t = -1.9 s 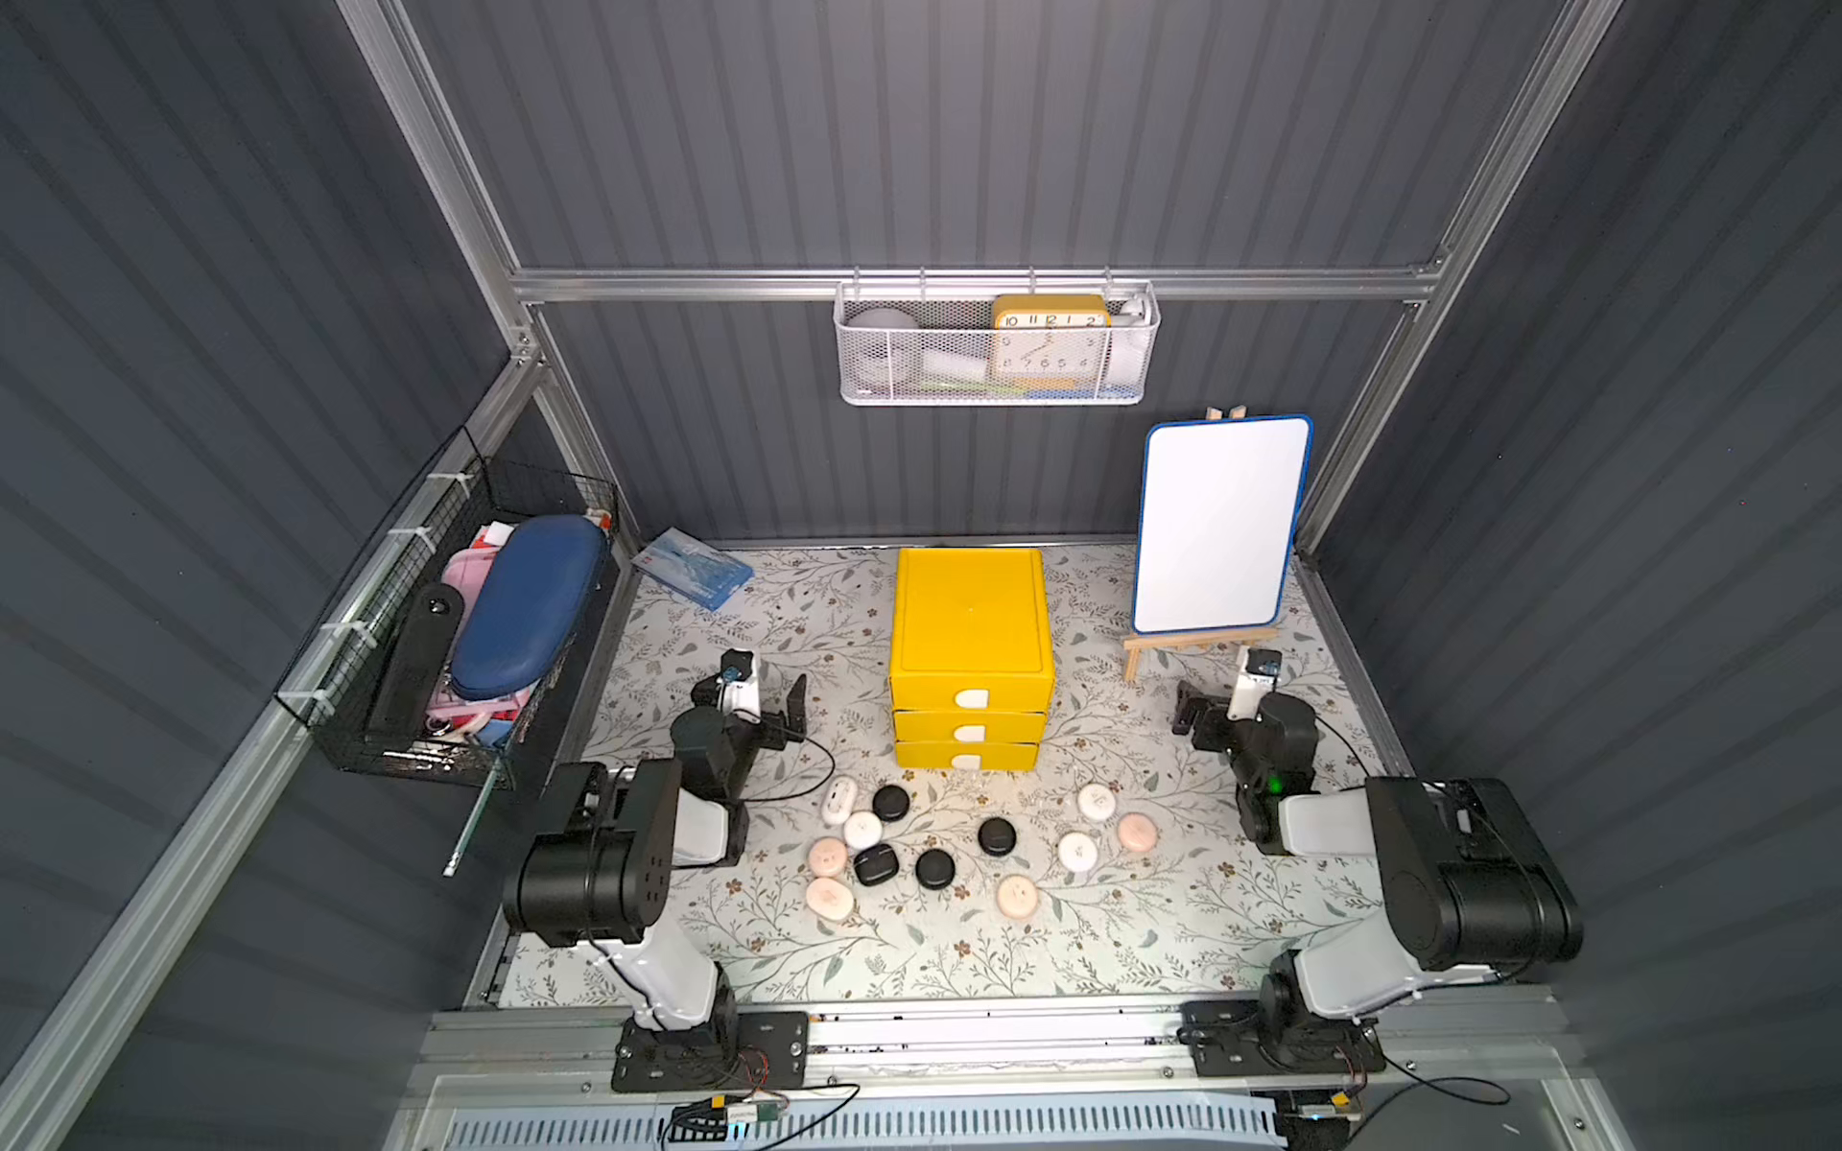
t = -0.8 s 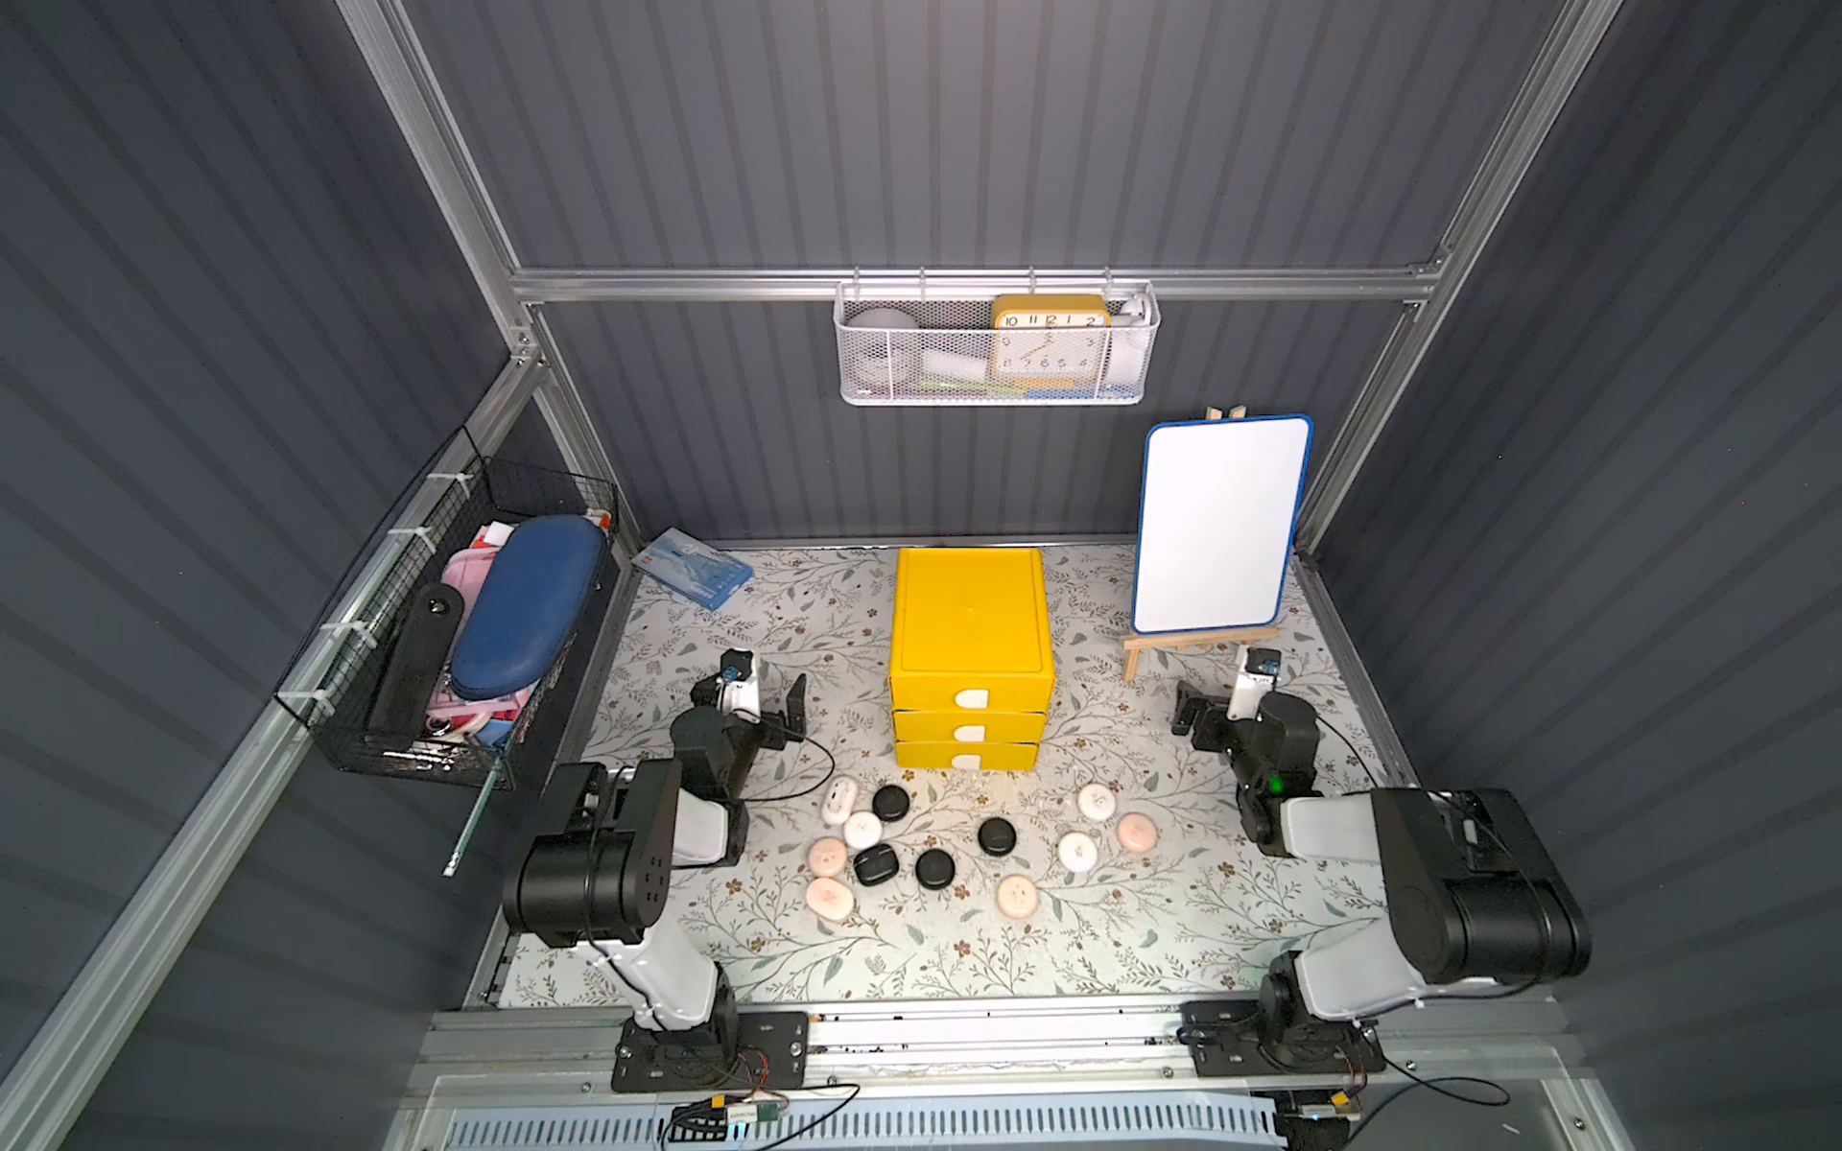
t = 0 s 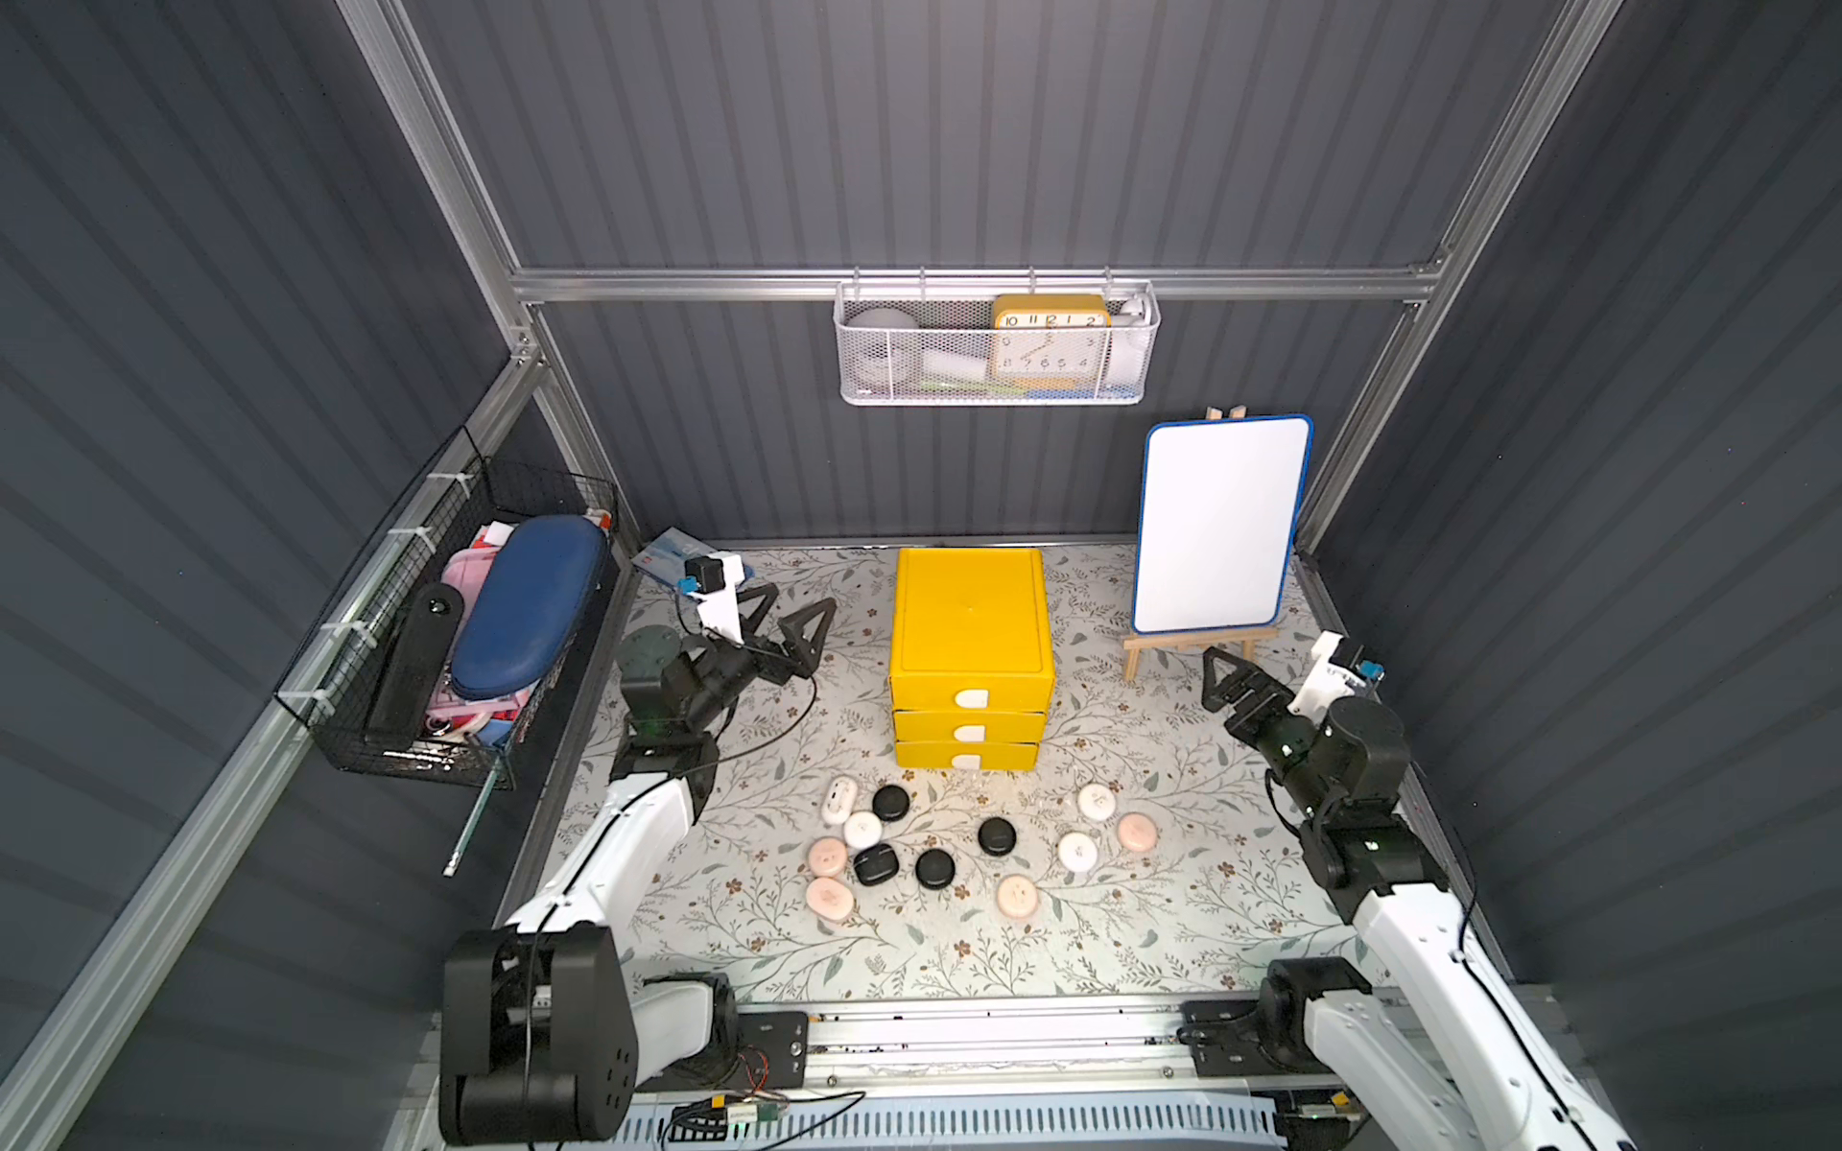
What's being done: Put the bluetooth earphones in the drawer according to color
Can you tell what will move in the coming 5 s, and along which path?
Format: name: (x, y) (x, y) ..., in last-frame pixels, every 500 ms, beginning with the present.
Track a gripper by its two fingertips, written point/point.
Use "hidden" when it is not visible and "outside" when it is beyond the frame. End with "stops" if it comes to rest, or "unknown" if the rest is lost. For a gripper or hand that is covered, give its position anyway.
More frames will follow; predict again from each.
yellow drawer cabinet: (970, 656) (970, 656) (965, 644) (961, 627) (971, 617) stops
yellow drawer with white handle: (970, 642) (970, 642) (963, 628) (960, 608) (973, 599) (983, 594) (979, 591) (976, 590) (990, 608) (996, 617) (1000, 622)
yellow drawer with white handle: (970, 676) (970, 676) (963, 662) (960, 645) (971, 636) stops
robot's left gripper: (780, 591)/(834, 606) (817, 628)/(852, 619) (891, 646)/(923, 639) (893, 630)/(928, 618) (911, 629)/(948, 615) stops
robot's right gripper: (1213, 653)/(1264, 677) (1079, 657)/(1114, 664) (1021, 633)/(1043, 637) (1004, 571)/(1036, 577) (1043, 626)/(1089, 628) (1017, 649)/(1055, 651) (1006, 632)/(1036, 636) (1003, 628)/(1023, 631) (1015, 642)/(1033, 645) (1056, 710)/(1072, 710) (1042, 681)/(1079, 684)

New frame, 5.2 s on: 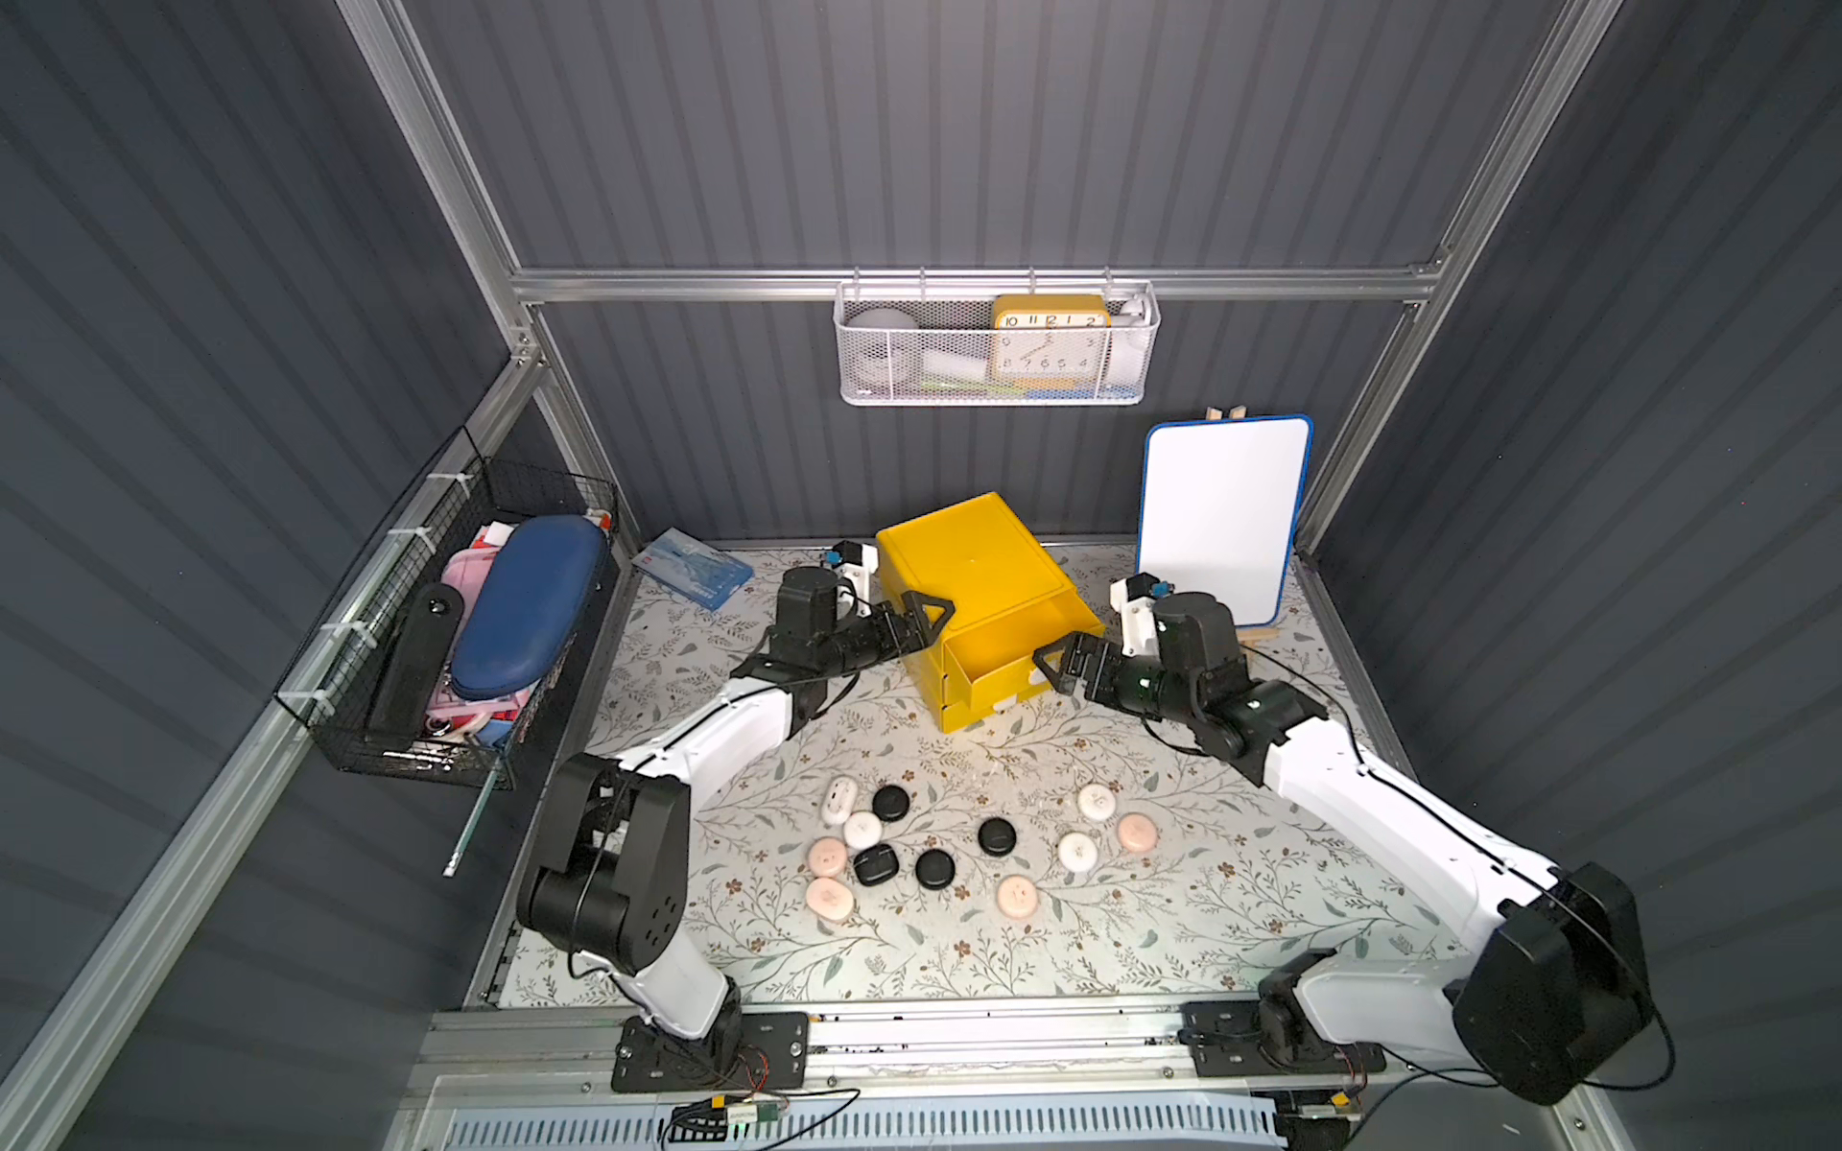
robot's left gripper: (907, 627)/(952, 610) (904, 611)/(952, 594) (901, 604)/(950, 586) (883, 602)/(933, 584) (842, 632)/(896, 615) (827, 716)/(881, 692) (824, 739)/(876, 709) stops
robot's right gripper: (1036, 656)/(1087, 665) (1032, 637)/(1103, 655) (1064, 656)/(1128, 669) (1103, 656)/(1185, 671) (1133, 719)/(1214, 722) (1129, 802)/(1196, 808) (1120, 826)/(1176, 836) (1116, 835)/(1164, 840) (1127, 829)/(1161, 831) stops

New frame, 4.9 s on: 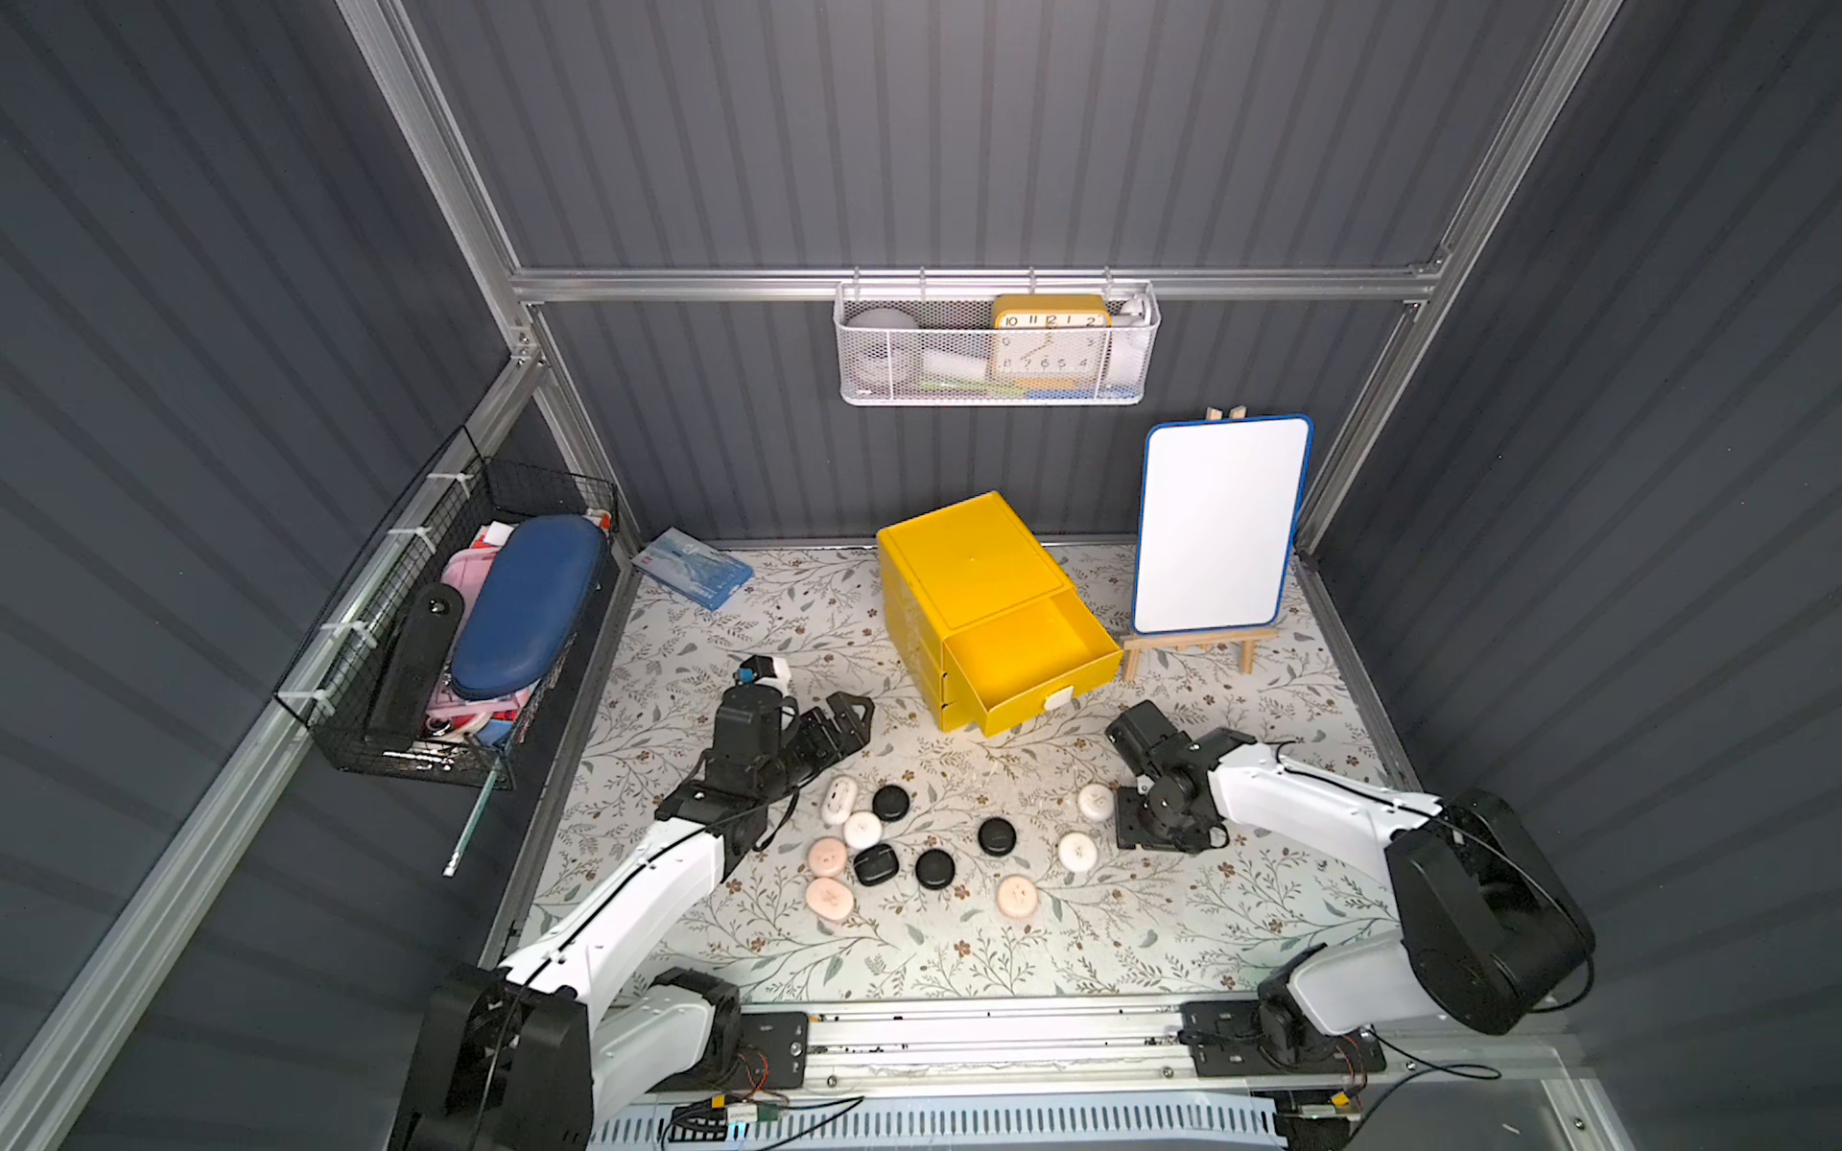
robot's left gripper: (818, 735)/(870, 705) (817, 734)/(869, 704) (813, 735)/(866, 704) (801, 763)/(856, 727) (798, 814)/(852, 771) (808, 847)/(856, 809) (810, 878)/(860, 847) (817, 868)/(859, 846) (817, 862)/(856, 843) (828, 820)/(866, 802) (910, 643)/(951, 629)
robot's right gripper: (1121, 826)/(1159, 826) (1118, 825)/(1156, 825) (1142, 759)/(1181, 760) (1109, 664)/(1148, 660) (1044, 637)/(1089, 629) (1064, 648)/(1133, 636) (1094, 679)/(1167, 673) (1108, 689)/(1181, 685) (1119, 702)/(1194, 699) (1129, 712)/(1203, 712) (1121, 743)/(1191, 742)

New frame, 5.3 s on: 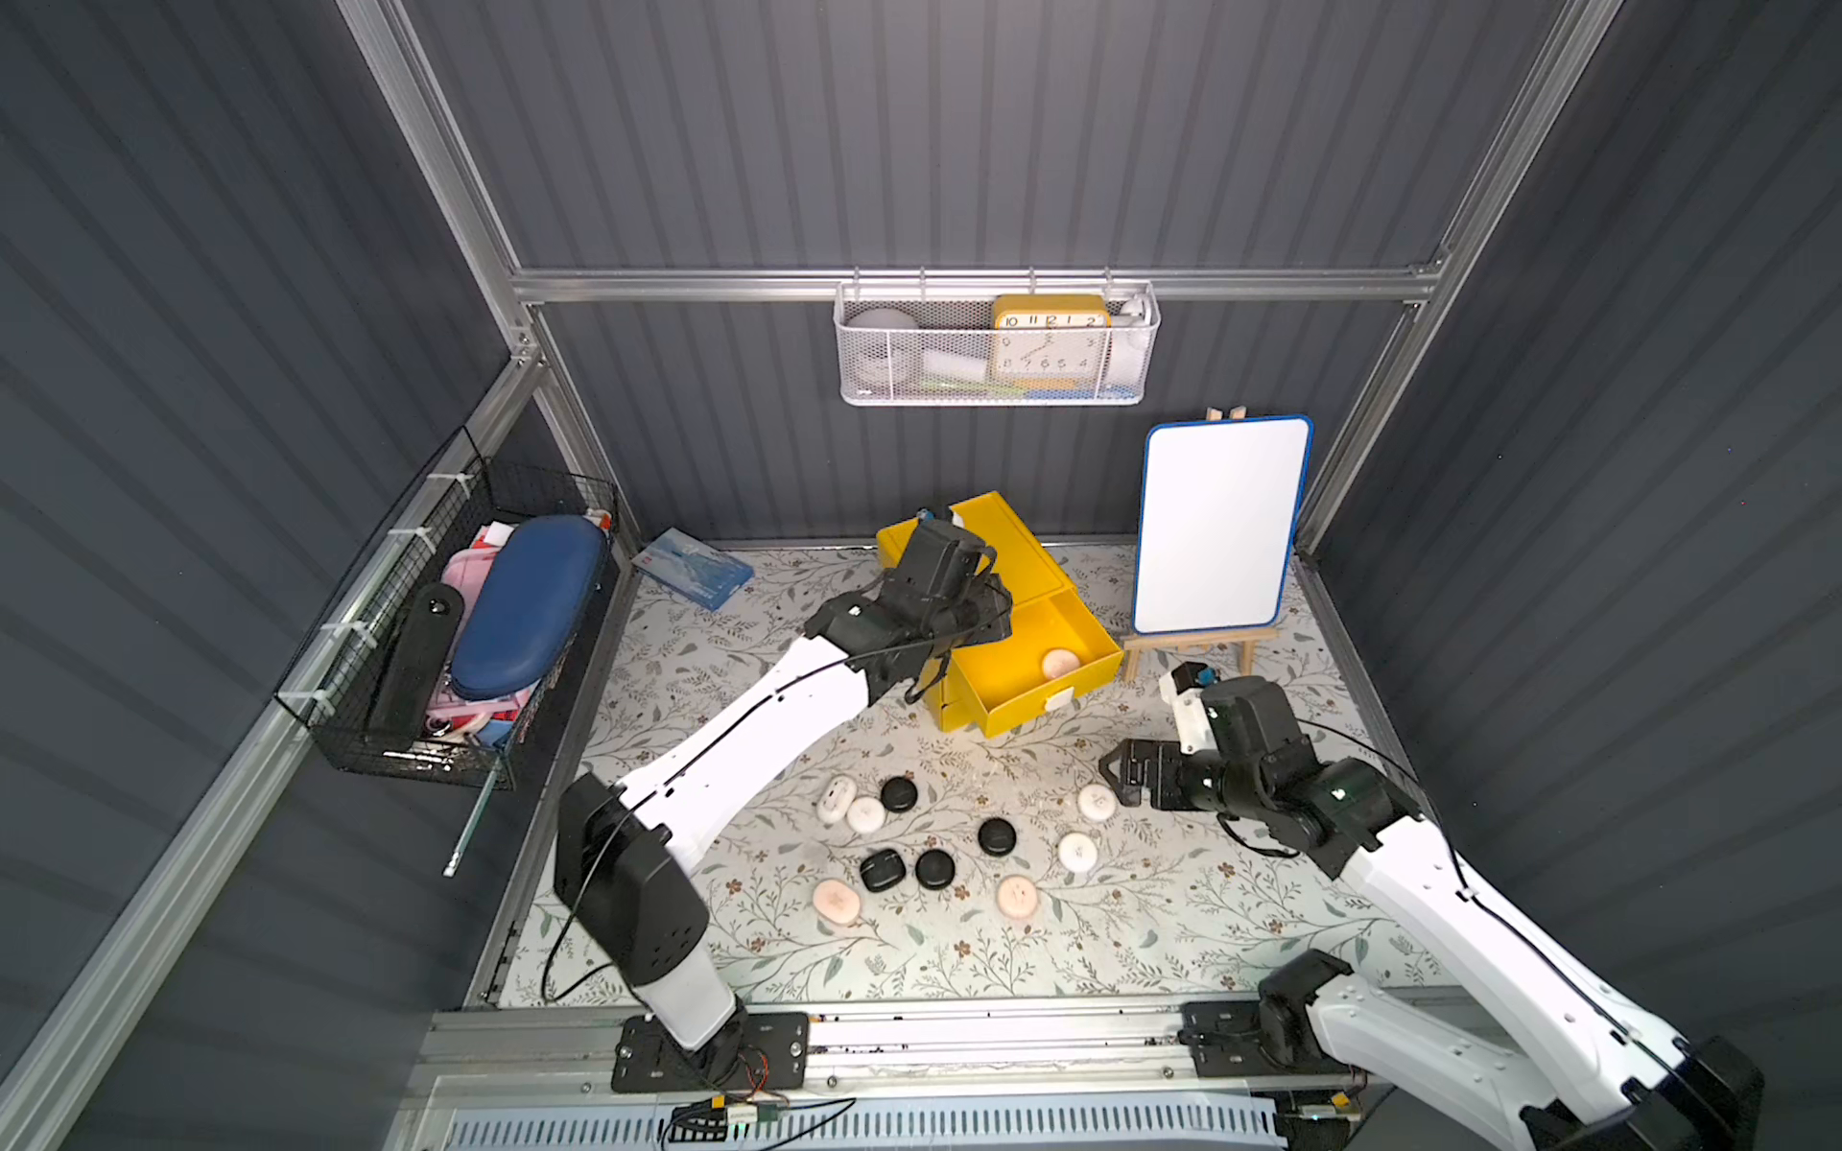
pink earphone case: (1016, 895) (1016, 895) (1016, 895) (1016, 895) (1016, 895) hidden hidden hidden hidden hidden (1048, 631)
robot's left gripper: (968, 607)/(1009, 599) (1001, 619)/(1044, 618) (984, 633)/(1046, 634) (909, 668)/(989, 664) (835, 742)/(908, 720) (829, 755)/(899, 730) (828, 756)/(899, 731) (820, 757)/(890, 730) (815, 765)/(884, 736) (810, 792)/(878, 760) (810, 859)/(876, 815)
robot's right gripper: (1102, 762)/(1165, 758) (1072, 817)/(1124, 805) (1058, 848)/(1108, 830) (1037, 885)/(1084, 855) (1010, 911)/(1053, 873) (995, 915)/(1030, 880) (998, 904)/(1025, 877) (962, 847)/(990, 821) (973, 696)/(1003, 677) (1034, 626)/(1071, 616) (1042, 616)/(1098, 602)

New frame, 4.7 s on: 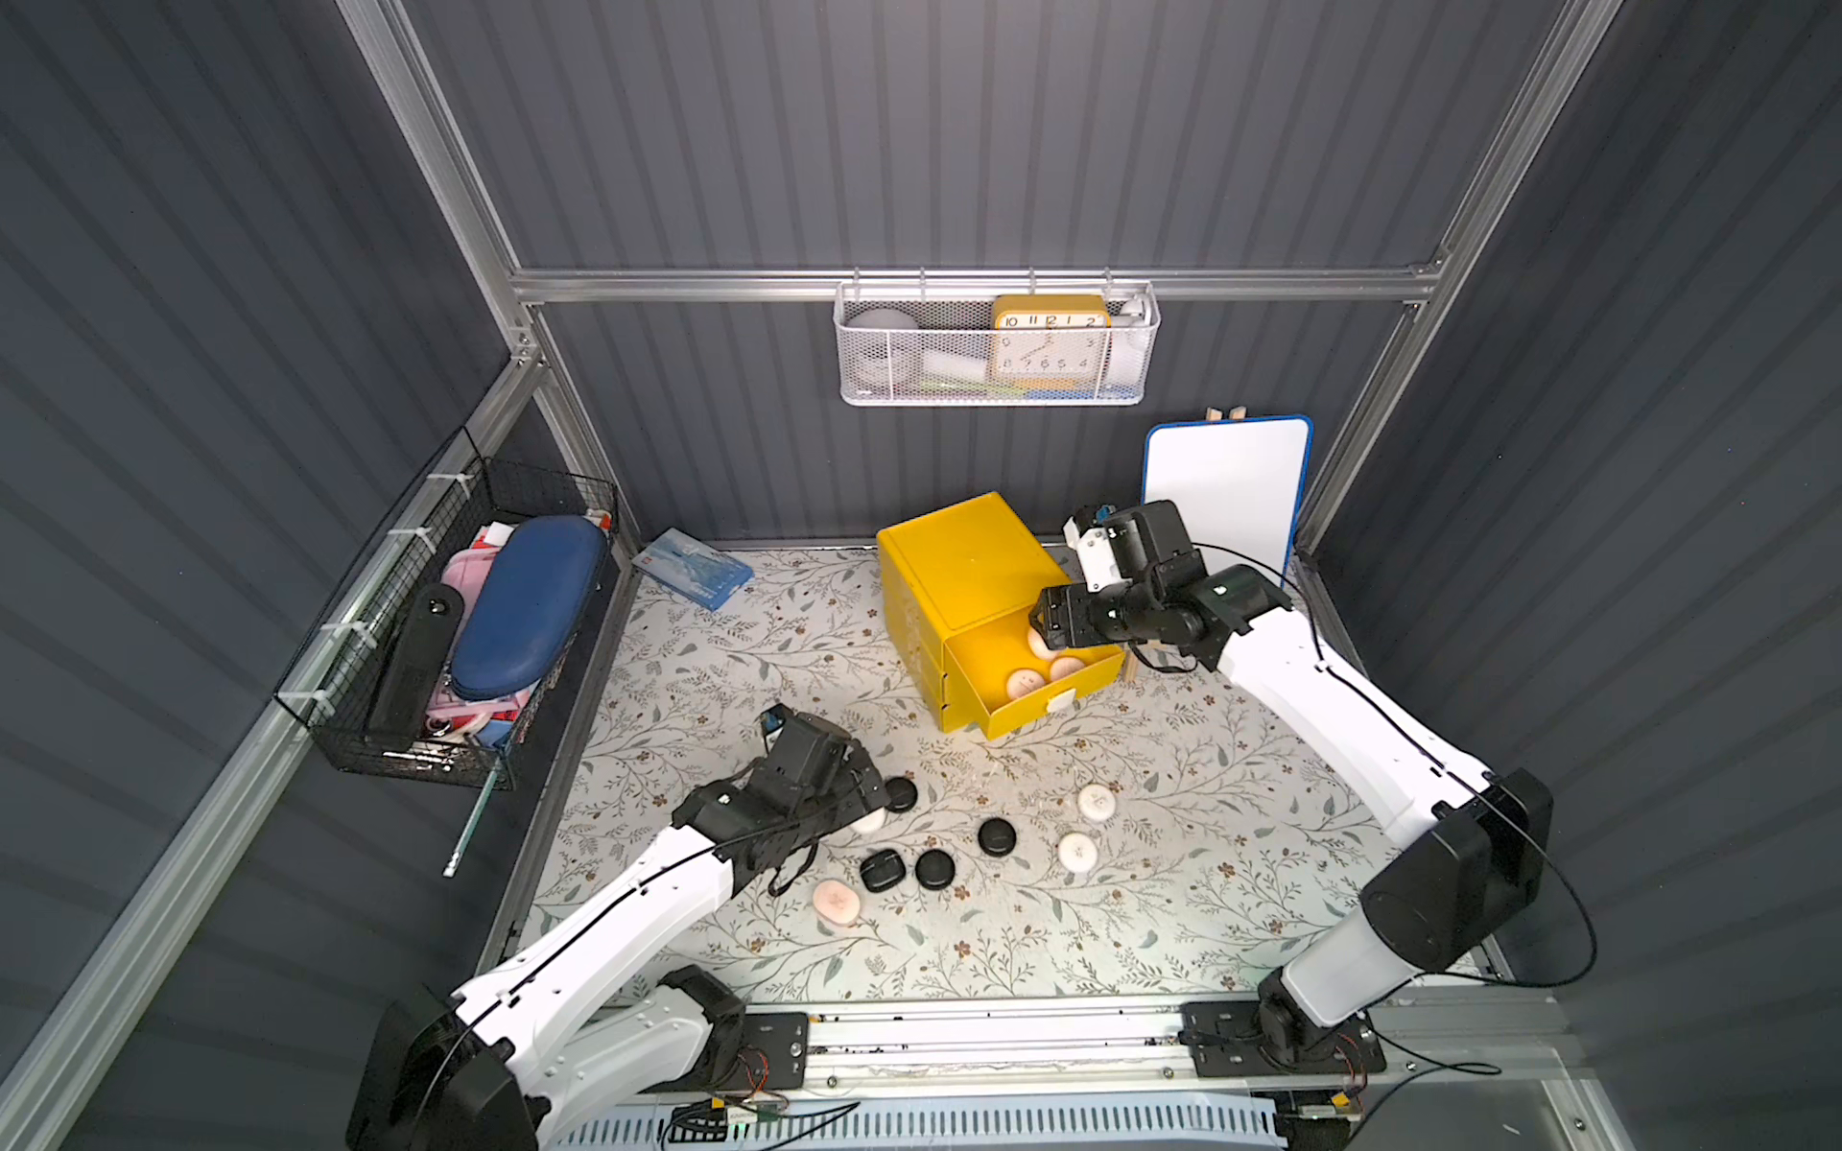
yellow drawer with white handle: (1025, 656) (1025, 656) (1025, 656) (1025, 656) (1025, 656) (1025, 656) (1025, 656) (1025, 656) (1025, 656) (1023, 651) (999, 616)
pink earphone case: (838, 901) (838, 901) (836, 902) (832, 909) hidden hidden hidden (999, 665) (1001, 663) (1000, 658) (981, 633)
robot's left gripper: (808, 812)/(875, 775) (804, 898)/(870, 852) (803, 928)/(856, 880) (813, 936)/(848, 903) (839, 851)/(868, 829) (911, 671)/(947, 660) (974, 626)/(1009, 626) (962, 627)/(1027, 632) (882, 541)/(956, 535) (872, 555)/(935, 545) (884, 561)/(940, 552)
robot's right gripper: (1032, 617)/(1084, 605) (1057, 632)/(1115, 616) (1069, 673)/(1126, 658) (1083, 689)/(1140, 673) (1101, 707)/(1169, 696) (1132, 704)/(1207, 705) (1132, 709)/(1206, 713) (1120, 718)/(1191, 721) (1099, 726)/(1151, 724) (1091, 695)/(1103, 695) (1058, 644)/(1065, 645)

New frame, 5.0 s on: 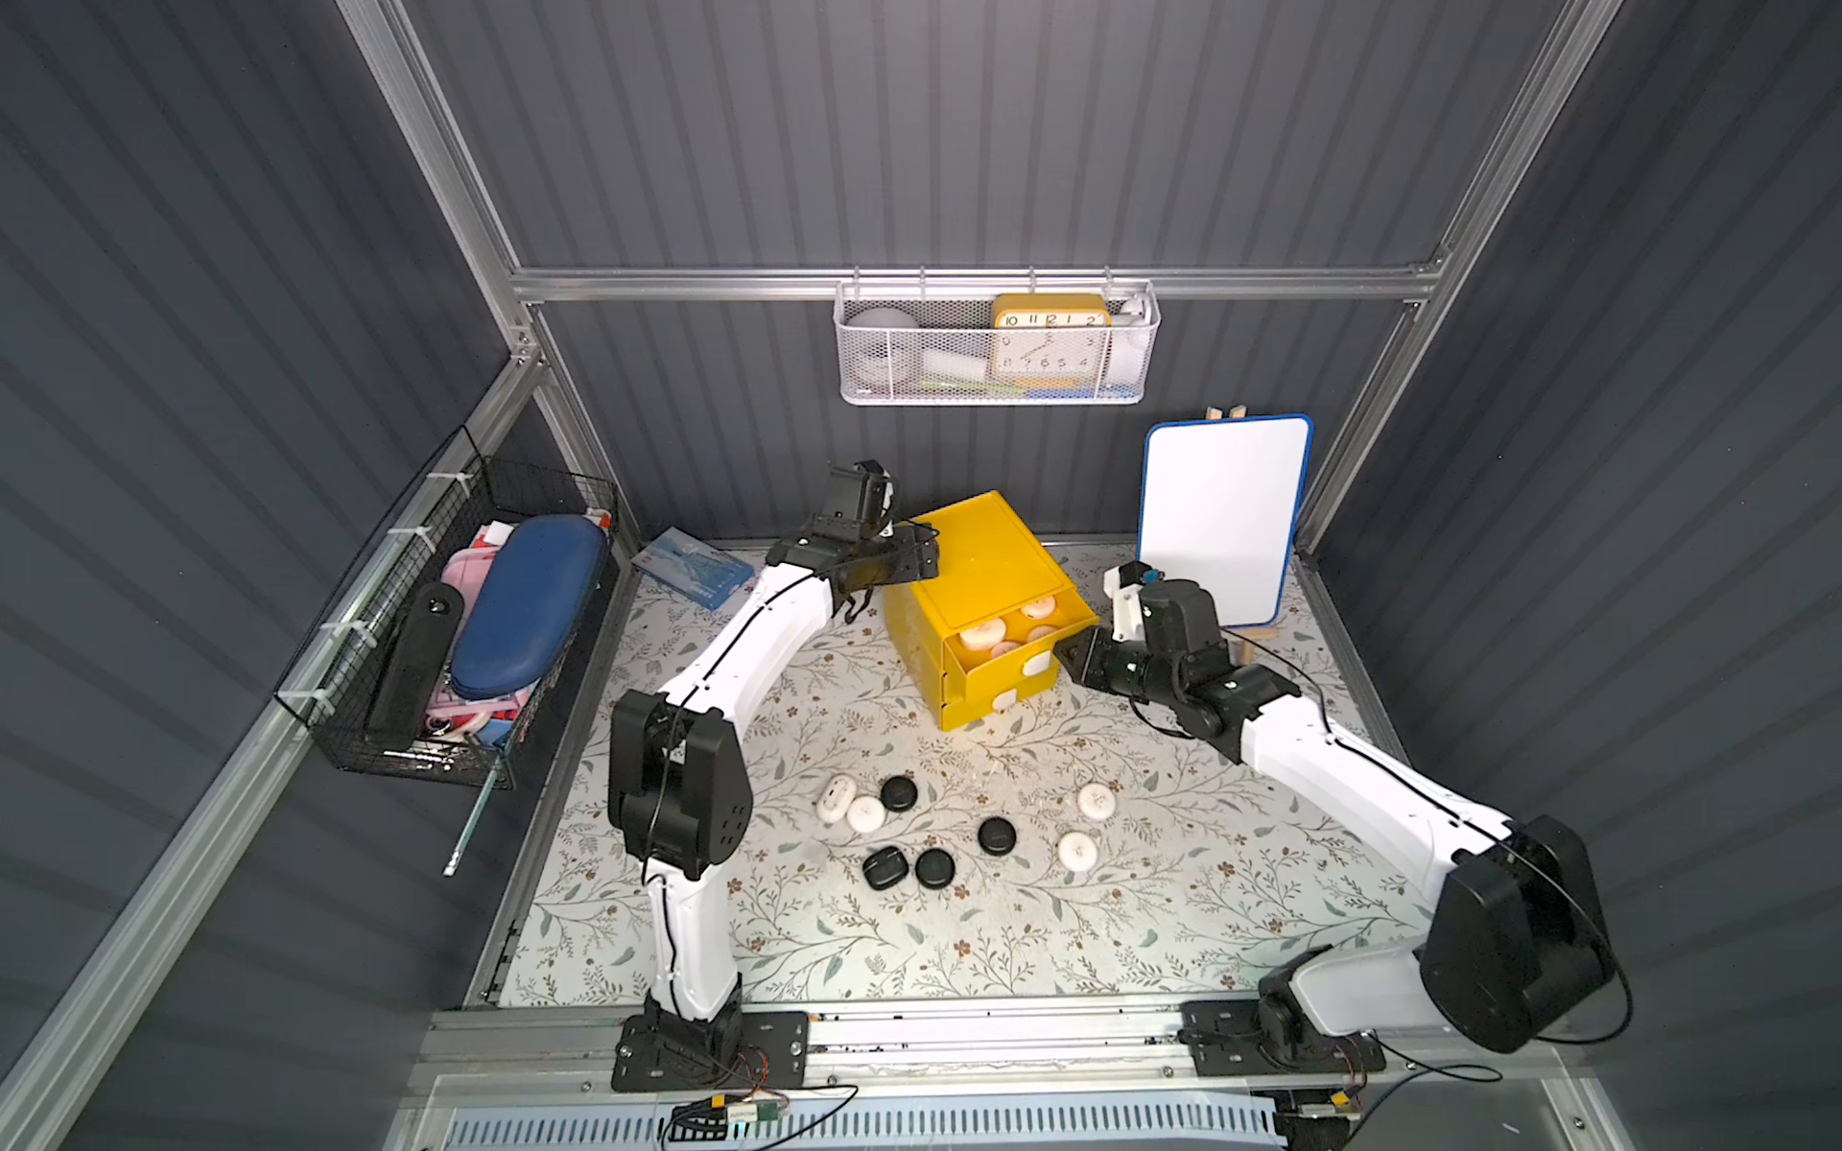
yellow drawer with white handle: (999, 616) (976, 581) stops
yellow drawer with white handle: (973, 624) (973, 622) (973, 622) (973, 622) (974, 622) (976, 622) (991, 645) (1007, 669) (1010, 678) stops
robot's left gripper: (884, 561)/(940, 552) (886, 560)/(941, 552) (879, 577)/(944, 568) (899, 602)/(960, 593) (901, 598)/(961, 588) (900, 597)/(960, 587) (890, 591)/(950, 580) (877, 562)/(934, 547) (870, 536)/(926, 519) (862, 545)/(919, 527) (834, 583)/(895, 564)
robot's right gripper: (1058, 644)/(1065, 645) (1024, 614)/(1031, 617) (1030, 636)/(1049, 642) (1003, 665)/(1031, 671) (995, 658)/(1019, 661) (993, 649)/(1012, 652) (1007, 664)/(1023, 666) (1032, 704)/(1049, 704) (1033, 710)/(1049, 711) (1031, 719)/(1049, 719) (1037, 734)/(1073, 735)

